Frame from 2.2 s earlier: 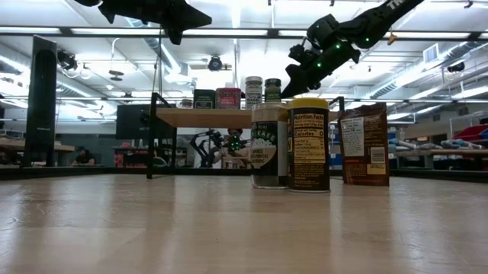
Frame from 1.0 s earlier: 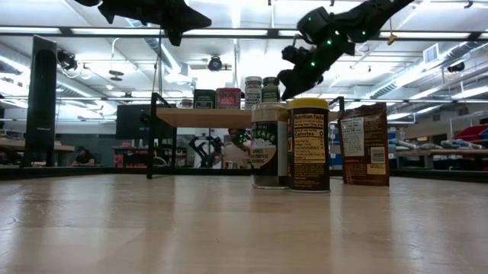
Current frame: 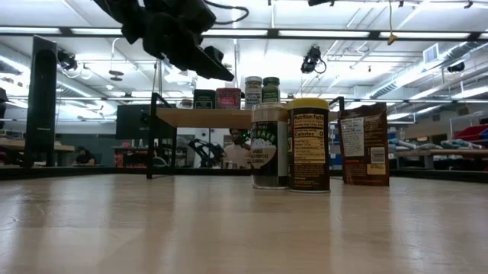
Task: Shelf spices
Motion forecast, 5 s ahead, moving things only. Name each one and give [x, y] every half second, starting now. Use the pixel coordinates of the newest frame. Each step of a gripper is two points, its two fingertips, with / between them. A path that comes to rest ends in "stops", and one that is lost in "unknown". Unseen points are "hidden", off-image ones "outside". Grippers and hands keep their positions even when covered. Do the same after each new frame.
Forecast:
yellow-lidded brown canister: [309, 145] [309, 145] [309, 145] [309, 145] [309, 145] [308, 145] [308, 143] [306, 128] [302, 105] [298, 82] [295, 79]
robot's left gripper: [232, 78]/[220, 72] [229, 54]/[223, 48] [225, 60]/[220, 53] [226, 58]/[222, 50] [225, 59]/[222, 50] [225, 59]/[221, 50] stops
robot's right gripper: [309, 3]/[309, 3] [279, 20]/[279, 27] [308, 11]/[299, 51] [313, 85]/[310, 103] [305, 87]/[306, 105] [299, 117]/[301, 130] [298, 124]/[300, 133] [296, 89]/[299, 98] [294, 12]/[301, 20] [291, 54]/[299, 55] [288, 68]/[296, 71]

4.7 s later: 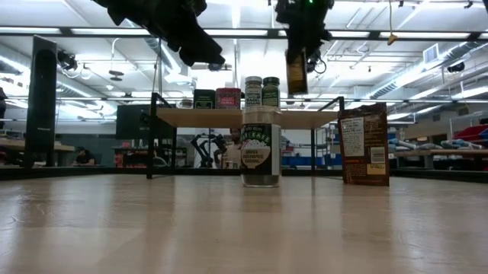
yellow-lidded brown canister: [297, 73] [294, 83] [292, 91] stops
robot's right gripper: [289, 64]/[297, 66] [289, 75]/[298, 77] [285, 87]/[293, 90] [284, 86]/[293, 89] [284, 85]/[294, 89] [289, 63]/[300, 67] [281, 7]/[282, 26] [286, 81]/[280, 91] [258, 73]/[257, 92] [260, 104]/[262, 116] [252, 115]/[256, 124]

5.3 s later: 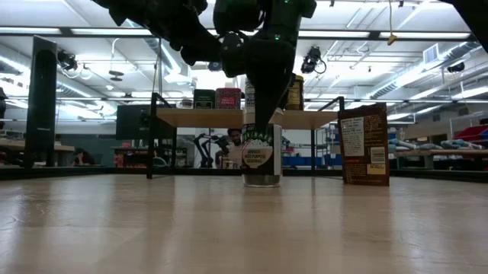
furikake seasoning glass jar: [262, 147] [272, 99] [284, 65] [293, 64] [304, 81] [310, 87] stops
robot's right gripper: [259, 129]/[262, 135] [271, 101]/[272, 110] [276, 32]/[281, 43] [287, 53]/[298, 61] [298, 77]/[310, 82] [302, 81]/[315, 85] [306, 83]/[320, 87] [306, 83]/[321, 87] [303, 74]/[318, 78] stops

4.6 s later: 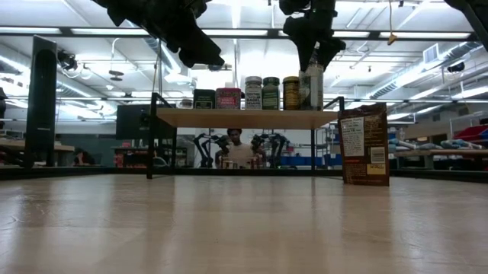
robot's left gripper: [223, 63]/[219, 52] [223, 63]/[219, 53] [223, 63]/[219, 52] [223, 63]/[220, 52] [223, 64]/[219, 52] [222, 64]/[219, 53] [222, 64]/[219, 53] [222, 64]/[219, 53] [222, 65]/[218, 54] [223, 65]/[223, 56] [205, 26]/[209, 18]
robot's right gripper: [302, 71]/[317, 77] [304, 70]/[319, 74] [296, 55]/[308, 61] [306, 66]/[306, 66] [311, 93]/[311, 93] [313, 96]/[313, 96] [313, 98]/[313, 98] [314, 100]/[314, 100] [315, 99]/[315, 99] [306, 96]/[306, 96] [273, 87]/[273, 87]

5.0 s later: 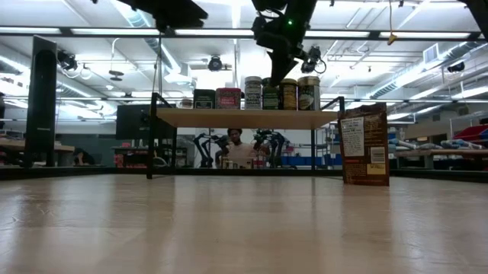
robot's left gripper: [205, 26]/[209, 18] [187, 9]/outside [181, 6]/outside [181, 7]/outside [181, 8]/outside [180, 12]/[182, 3] [179, 16]/[181, 7] [183, 23]/[186, 14] [188, 26]/[191, 18] [188, 28]/[191, 20] [187, 30]/[189, 22]
robot's right gripper: [273, 87]/[273, 87] [264, 83]/[264, 83] [261, 83]/[261, 83] [260, 83]/[260, 83] [259, 83]/[259, 83] [276, 92]/[276, 92] [275, 100]/[275, 100] [256, 88]/[256, 88] [255, 87]/[255, 87] [256, 76]/[256, 76] [303, 54]/[303, 54]

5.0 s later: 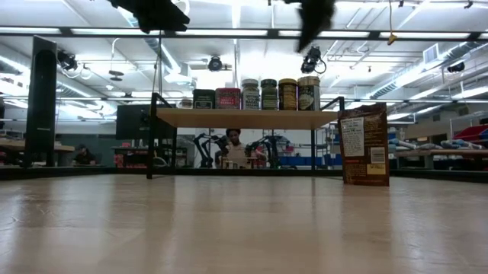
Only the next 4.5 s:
robot's left gripper: [187, 29]/[190, 21] [186, 32]/[189, 24] [187, 29]/[190, 21] [196, 36]/[199, 26] [206, 34]/[208, 23] [196, 32]/[197, 21] [194, 36]/[195, 26] [195, 35]/[196, 25] [195, 35]/[196, 25] [193, 39]/[194, 30]
robot's right gripper: [295, 52]/[295, 52] [340, 46]/[340, 46] outside [344, 41]/[344, 41] [282, 52]/[282, 52] [284, 67]/[284, 67] [278, 72]/[278, 72] [279, 78]/[279, 78] [280, 79]/[280, 79] [265, 41]/[265, 41]

